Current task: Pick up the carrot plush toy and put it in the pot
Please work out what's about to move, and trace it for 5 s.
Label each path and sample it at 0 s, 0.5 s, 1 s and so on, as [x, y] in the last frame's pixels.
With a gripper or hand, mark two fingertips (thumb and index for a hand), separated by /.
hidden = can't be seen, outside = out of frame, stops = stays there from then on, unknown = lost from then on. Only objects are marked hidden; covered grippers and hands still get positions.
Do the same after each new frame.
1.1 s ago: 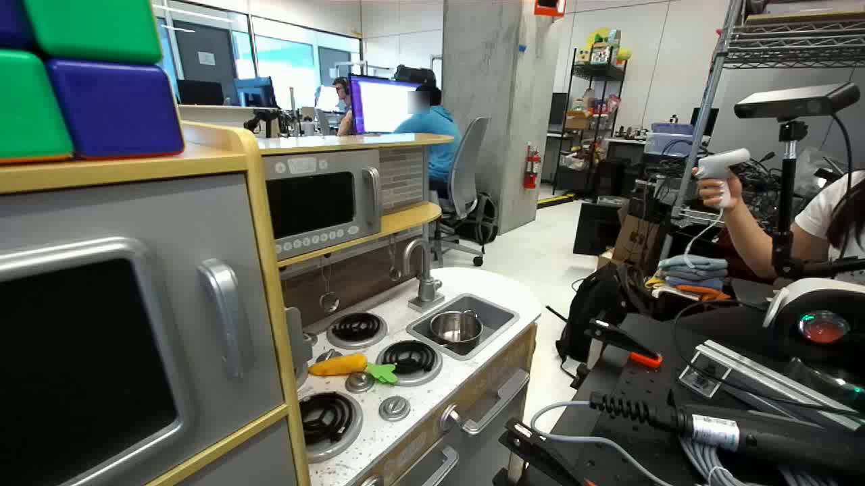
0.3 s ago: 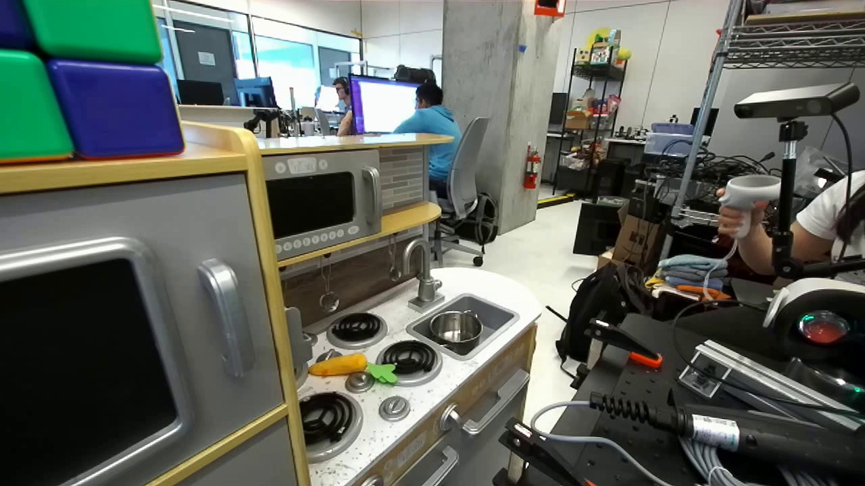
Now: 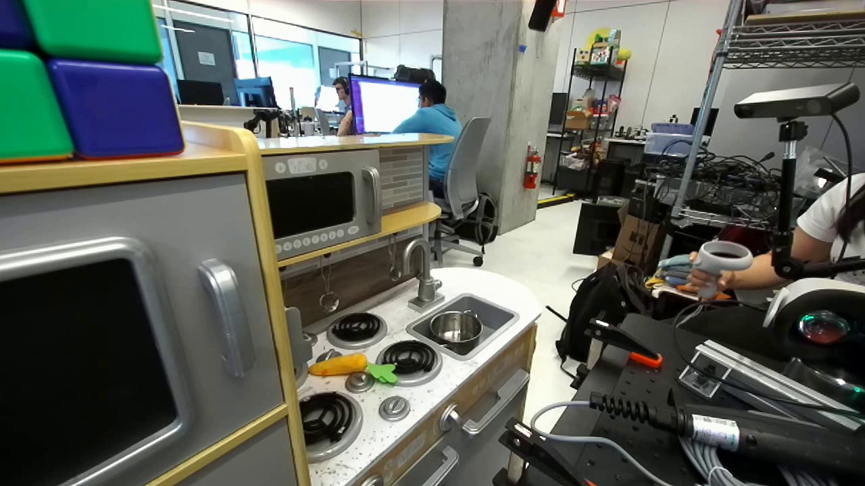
orange carrot plush toy with green leaves: [351, 367] [351, 367] [351, 367] [351, 367] [351, 367] [351, 367] [351, 367] [351, 367] [351, 367] [349, 357] [390, 342]
human hand: [711, 263]/[691, 258] [707, 305]/[685, 304] outside [693, 289]/[678, 292] [758, 212]/[738, 219] [739, 234]/[719, 243] [724, 272]/[704, 280] [711, 279]/[695, 287] [714, 265]/[697, 273] [742, 230]/[723, 223] [743, 229]/[724, 221]
gripper: [537, 31]/[517, 0] [481, 155]/[456, 159] [455, 240]/[428, 259] [447, 266]/[418, 288] [444, 269]/[414, 291] [433, 309]/[418, 341] [397, 317]/[393, 353] [373, 348]/[360, 385] [360, 360]/[351, 378] [350, 353]/[347, 358] [411, 321]/[407, 324]

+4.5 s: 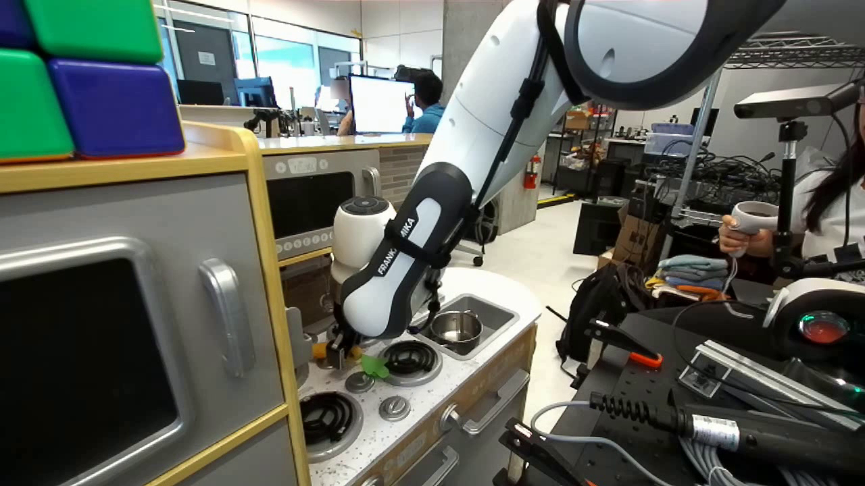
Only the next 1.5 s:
orange carrot plush toy with green leaves: [349, 356] [392, 341] [436, 326] [477, 312]
gripper: [353, 353]/[350, 358] [414, 318]/[410, 321] [459, 301]/[455, 304] [482, 307]/[476, 311]

